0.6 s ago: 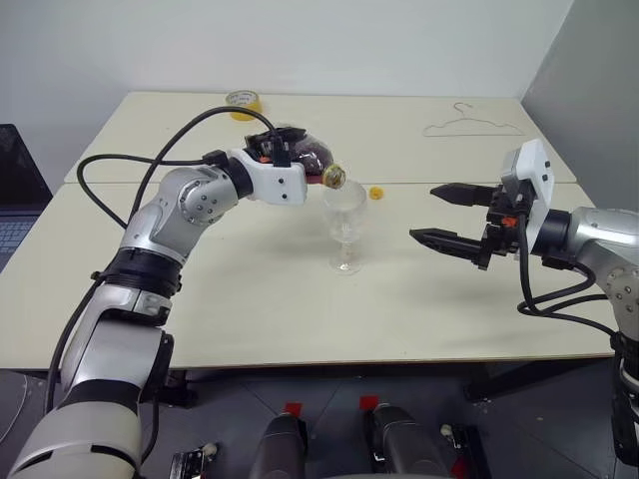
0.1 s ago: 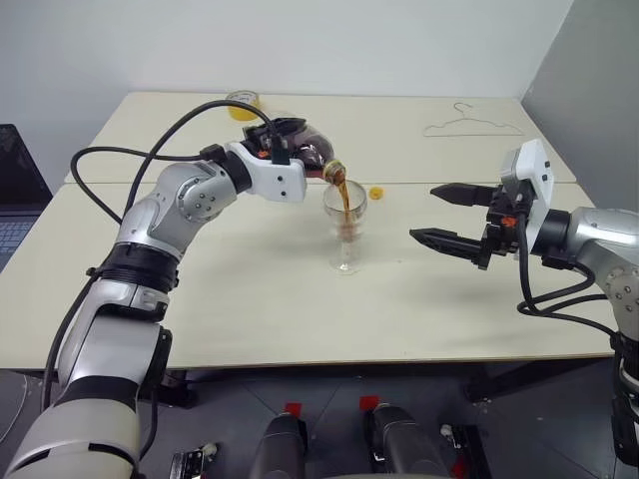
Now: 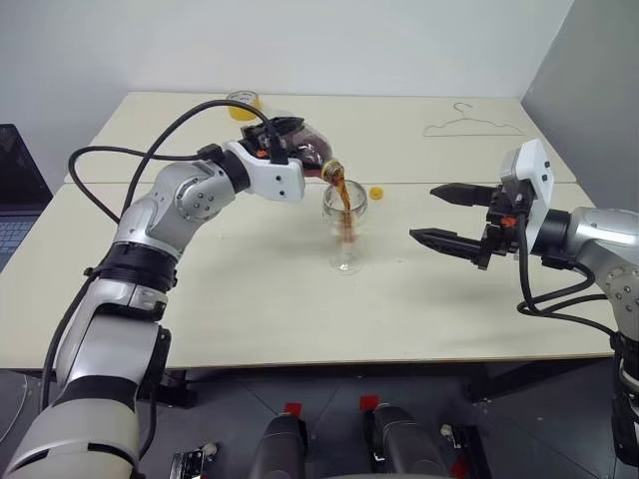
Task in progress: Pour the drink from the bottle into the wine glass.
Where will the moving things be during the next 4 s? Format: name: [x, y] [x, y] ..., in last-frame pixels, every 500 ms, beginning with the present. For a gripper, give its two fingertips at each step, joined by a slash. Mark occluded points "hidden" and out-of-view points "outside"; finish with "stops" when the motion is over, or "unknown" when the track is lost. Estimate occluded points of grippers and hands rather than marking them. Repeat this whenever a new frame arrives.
plastic bottle of dark drink: [301, 146] [299, 140] [297, 135] [257, 136] [195, 182] [202, 210] stops
left gripper: [295, 162]/[305, 119] [292, 156]/[302, 113] [290, 151]/[299, 108] [270, 148]/[244, 128] [217, 187]/[182, 184] [222, 210]/[185, 208] [227, 215]/[182, 207] [221, 209]/[179, 198] [207, 210]/[168, 189]
right gripper: [409, 232]/[429, 192] [407, 234]/[427, 194] [404, 236]/[424, 197] [404, 238]/[422, 200] [399, 242]/[416, 204] [390, 245]/[406, 208] [392, 245]/[407, 208] [398, 244]/[412, 207] [407, 241]/[422, 204]

